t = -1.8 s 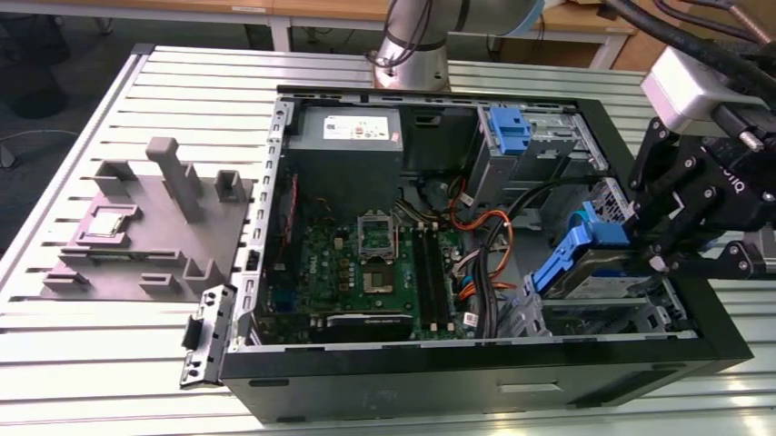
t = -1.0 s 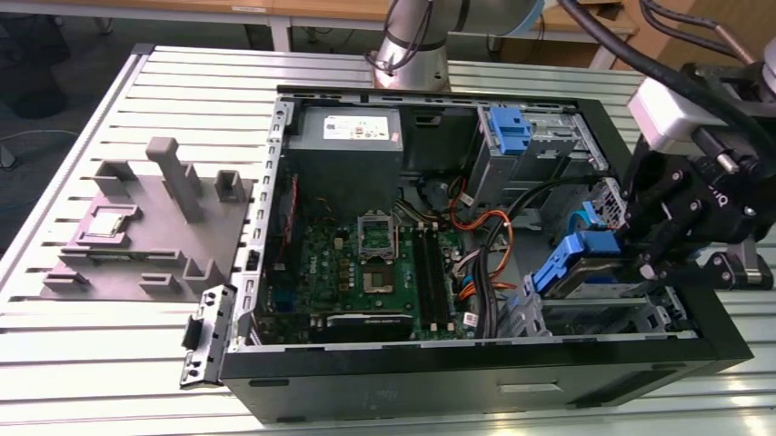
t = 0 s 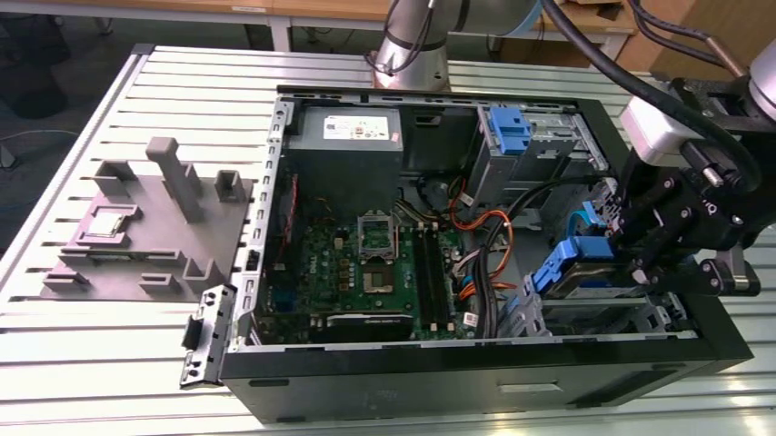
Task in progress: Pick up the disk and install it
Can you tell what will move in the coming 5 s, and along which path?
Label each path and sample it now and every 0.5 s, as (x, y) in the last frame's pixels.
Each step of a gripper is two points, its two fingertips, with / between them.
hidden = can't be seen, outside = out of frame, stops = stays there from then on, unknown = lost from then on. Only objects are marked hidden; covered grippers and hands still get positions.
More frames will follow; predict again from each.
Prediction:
hard disk in blue caddy: (577, 272) (578, 284) (578, 296) stops
gripper: (608, 253)/(618, 279) (607, 250)/(620, 283) (606, 249)/(618, 282) (601, 248)/(613, 280) (598, 247)/(610, 278) (597, 246)/(609, 278) (597, 246)/(608, 278) (597, 246)/(608, 278) (598, 244)/(610, 276) (600, 242)/(613, 274) (599, 238)/(611, 269)

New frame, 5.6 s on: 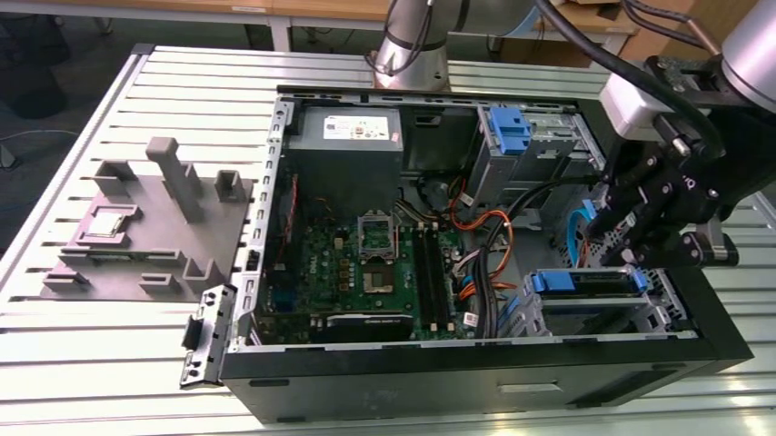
gripper: (597, 230)/(608, 261) (599, 226)/(611, 257) (597, 220)/(608, 250) (595, 214)/(606, 245) (598, 214)/(609, 244) (597, 217)/(608, 247) (594, 221)/(605, 251) (594, 222)/(605, 251) (595, 225)/(603, 248) (597, 234)/(599, 240) (597, 234)/(599, 240)

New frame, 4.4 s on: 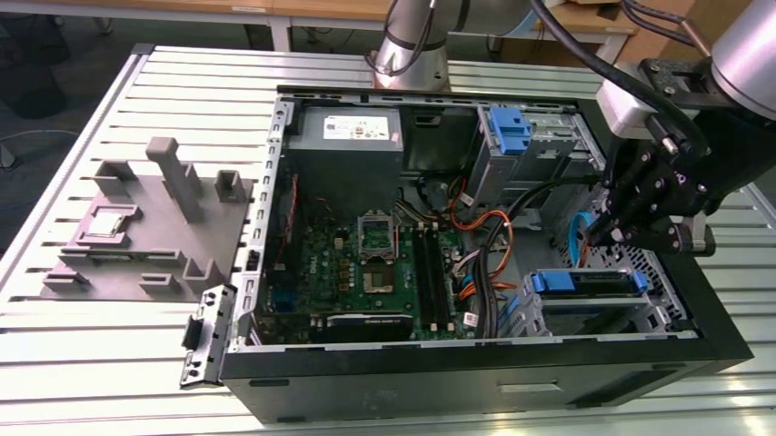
gripper: (596, 231)/(600, 242) (597, 234)/(599, 240) (597, 235)/(599, 241) (599, 239)/(601, 245) (598, 243)/(600, 248) (596, 246)/(598, 252) (598, 249)/(600, 255) (601, 254)/(603, 260) (602, 258)/(604, 263) stops

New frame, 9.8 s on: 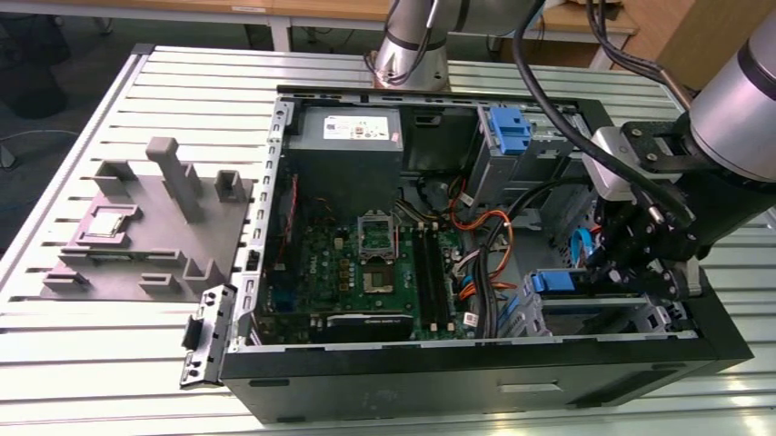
gripper: (595, 268)/(598, 275) (593, 263)/(600, 281) (594, 261)/(602, 280) (598, 257)/(606, 276) (604, 251)/(612, 270) (610, 244)/(619, 263) (614, 240)/(622, 260) stops

